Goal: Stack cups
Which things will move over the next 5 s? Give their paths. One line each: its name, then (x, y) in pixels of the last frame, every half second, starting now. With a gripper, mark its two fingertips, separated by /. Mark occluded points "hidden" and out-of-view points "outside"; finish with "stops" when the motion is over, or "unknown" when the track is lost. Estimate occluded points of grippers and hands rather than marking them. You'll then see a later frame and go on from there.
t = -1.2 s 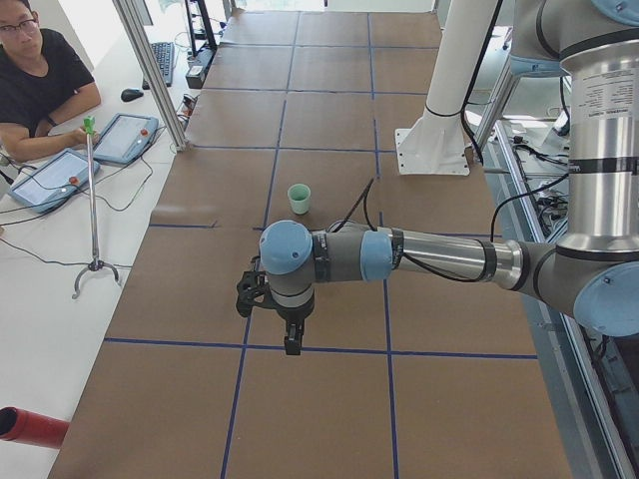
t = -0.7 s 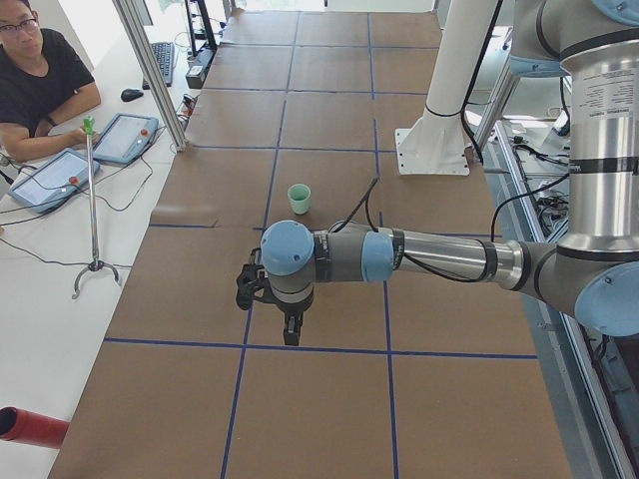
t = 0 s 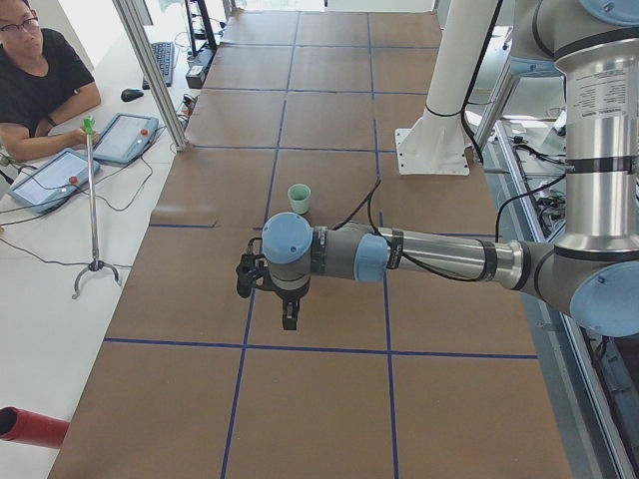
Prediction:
light green cup: hidden hidden hidden (303, 262) (303, 255) (302, 244) (287, 198) (286, 185) (290, 184) (294, 183) (297, 188)
black robot gripper: (290, 329)/(292, 318) (298, 313)/(297, 301) (306, 297)/(302, 283) (315, 280)/(307, 265) (315, 269)/(308, 258) (313, 255)/(308, 246) (300, 204)/(294, 197) (299, 189)/(293, 182) (302, 187)/(297, 180) (306, 184)/(301, 178) (307, 185)/(306, 179)

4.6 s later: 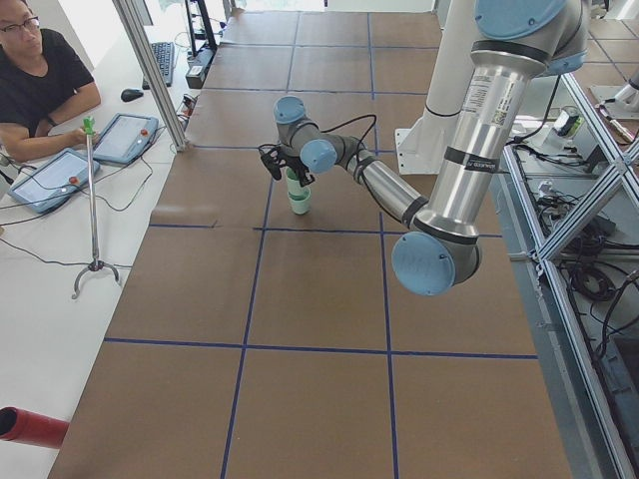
light green cup: (296, 183) (297, 191) (299, 196) hidden hidden hidden hidden (299, 195) stops
black robot gripper: (307, 184)/(303, 178) (307, 186)/(307, 179) (304, 199)/(308, 191) (298, 230)/(301, 222) (296, 266)/(298, 257) (300, 307)/(302, 296) (304, 348)/(306, 335) (307, 369)/(309, 355) stops

